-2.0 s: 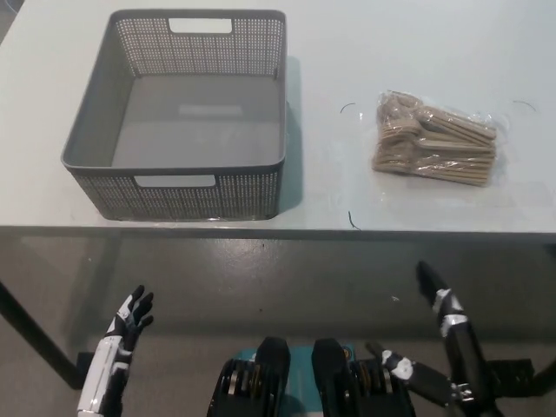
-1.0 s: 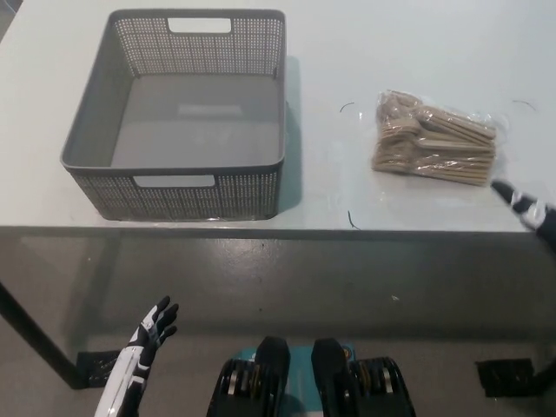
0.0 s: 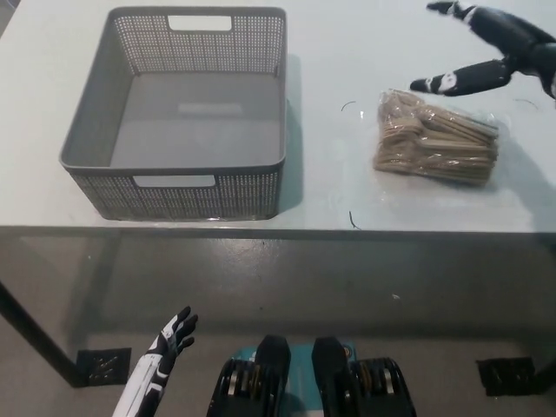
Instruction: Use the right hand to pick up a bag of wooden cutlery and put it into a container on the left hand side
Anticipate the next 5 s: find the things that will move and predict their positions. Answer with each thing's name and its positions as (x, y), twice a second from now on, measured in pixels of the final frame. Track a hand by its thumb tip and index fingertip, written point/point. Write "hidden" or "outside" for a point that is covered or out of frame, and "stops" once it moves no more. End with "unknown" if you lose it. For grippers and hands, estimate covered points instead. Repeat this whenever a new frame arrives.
left robot hand: (172, 352)/(189, 307) (172, 352)/(188, 308) (170, 348)/(189, 304) (169, 347)/(188, 303) (171, 344)/(189, 300) (171, 343)/(188, 299) (169, 337)/(188, 294) (169, 329)/(188, 286) (170, 329)/(189, 286) (170, 322)/(189, 279) (169, 320)/(188, 276)
right robot hand: (411, 86)/(427, 6) (427, 124)/(436, 65) (460, 110)/(470, 55) (464, 109)/(475, 52) (440, 121)/(449, 66) (429, 156)/(437, 104) (461, 186)/(480, 134) (445, 184)/(466, 131) (427, 163)/(444, 110) (416, 157)/(430, 110) (421, 149)/(433, 105)

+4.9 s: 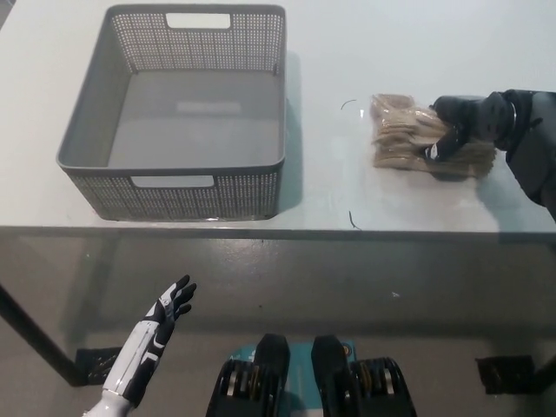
bag of wooden cutlery: (432, 139) (430, 119) (409, 48) (334, 3) (206, 18) (184, 65) (211, 142) stops
left robot hand: (169, 320)/(189, 275) (169, 320)/(187, 276) (170, 333)/(188, 289) (175, 346)/(192, 302) (182, 355)/(196, 309) (187, 356)/(199, 310) (190, 357)/(201, 311) (194, 357)/(202, 311) (194, 358)/(202, 312) (190, 355)/(202, 313) (185, 351)/(195, 308)
right robot hand: (421, 153)/(432, 109) (420, 134)/(440, 89) (394, 58)/(417, 33) (317, 9)/(336, 0) (201, 31)/(216, 1) (184, 68)/(202, 4) (209, 61)/(231, 0) (244, 23)/(281, 11) (332, 132)/(382, 63) (400, 264)/(448, 182) (413, 362)/(453, 291)

